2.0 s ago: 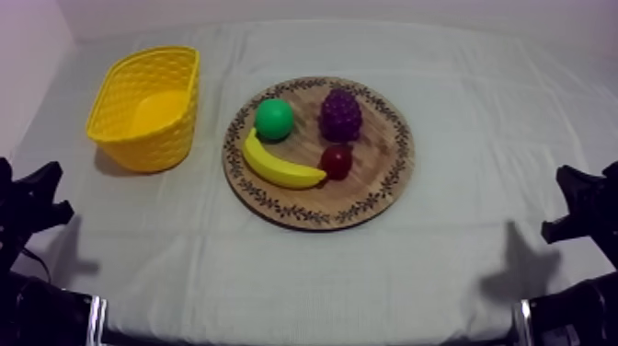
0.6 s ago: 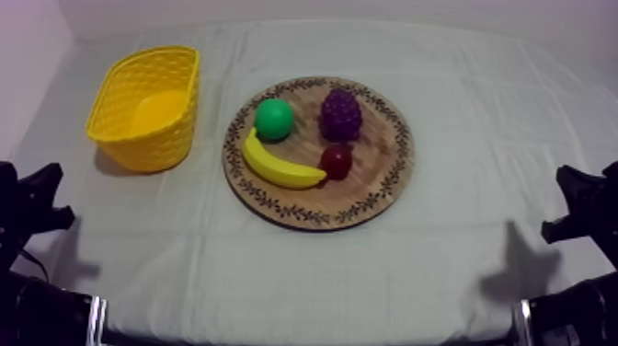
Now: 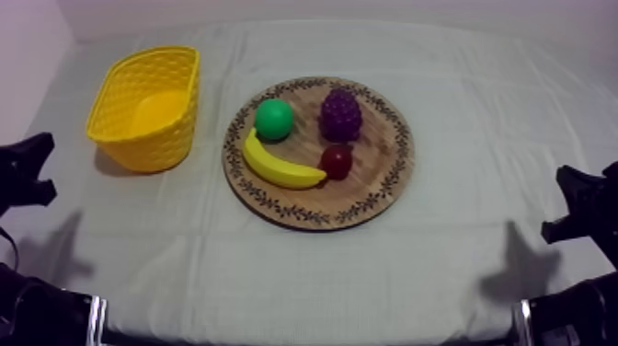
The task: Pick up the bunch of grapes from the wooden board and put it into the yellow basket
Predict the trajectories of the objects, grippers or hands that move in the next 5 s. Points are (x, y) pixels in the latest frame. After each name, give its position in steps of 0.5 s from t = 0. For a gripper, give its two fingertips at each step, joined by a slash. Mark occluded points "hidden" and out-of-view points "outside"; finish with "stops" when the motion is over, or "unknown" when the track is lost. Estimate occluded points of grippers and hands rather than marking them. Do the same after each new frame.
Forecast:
robot's left gripper: (52, 144)/(52, 144) (54, 76)/(54, 76) (99, 22)/(99, 22) (175, 1)/(175, 1) outside outside outside (363, 3)/(363, 3) (356, 7)/(356, 7) (337, 12)/(337, 12) (307, 25)/(307, 25)

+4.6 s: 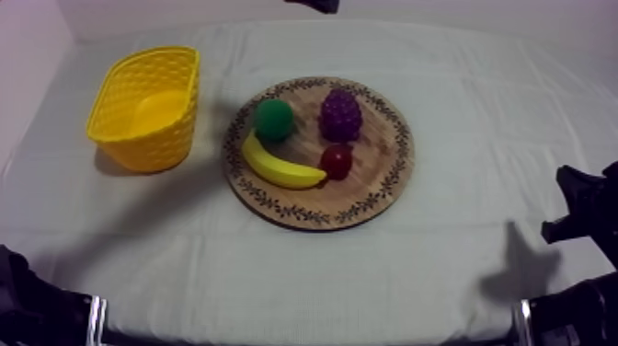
robot's left gripper: (330, 12)/(330, 12) (306, 27)/(306, 27) (299, 29)/(309, 30) (275, 41)/(339, 50) (287, 47)/(360, 57) (310, 72)/(377, 79) (303, 79)/(371, 86) (305, 95)/(366, 105) (309, 103)/(366, 112) (313, 109)/(366, 118) (313, 115)/(365, 123)

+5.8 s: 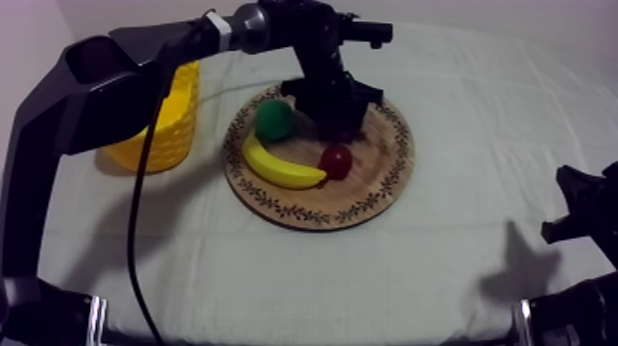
purple bunch of grapes: (340, 117) (340, 107) (336, 85) (316, 78) (255, 38) (197, 39) (143, 53) (129, 77) (139, 102) (146, 109) (154, 113)
robot's left gripper: (316, 119)/(356, 126) (316, 110)/(357, 118) (315, 84)/(360, 96) (299, 72)/(347, 90) (246, 38)/(296, 46) (160, 35)/(206, 31) (115, 57)/(157, 48) (117, 90)/(157, 83) (128, 114)/(167, 108) (126, 115)/(181, 107) (122, 112)/(177, 103)

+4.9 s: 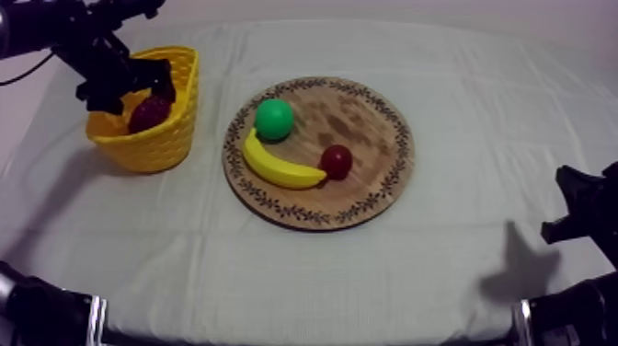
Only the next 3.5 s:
robot's left gripper: (123, 111)/(178, 103) (110, 108)/(160, 101) (91, 111)/(117, 107) (78, 137)/(87, 136) (68, 177)/(71, 177) (59, 177)/(60, 177) (53, 175)/(53, 175) (54, 175)/(54, 175)

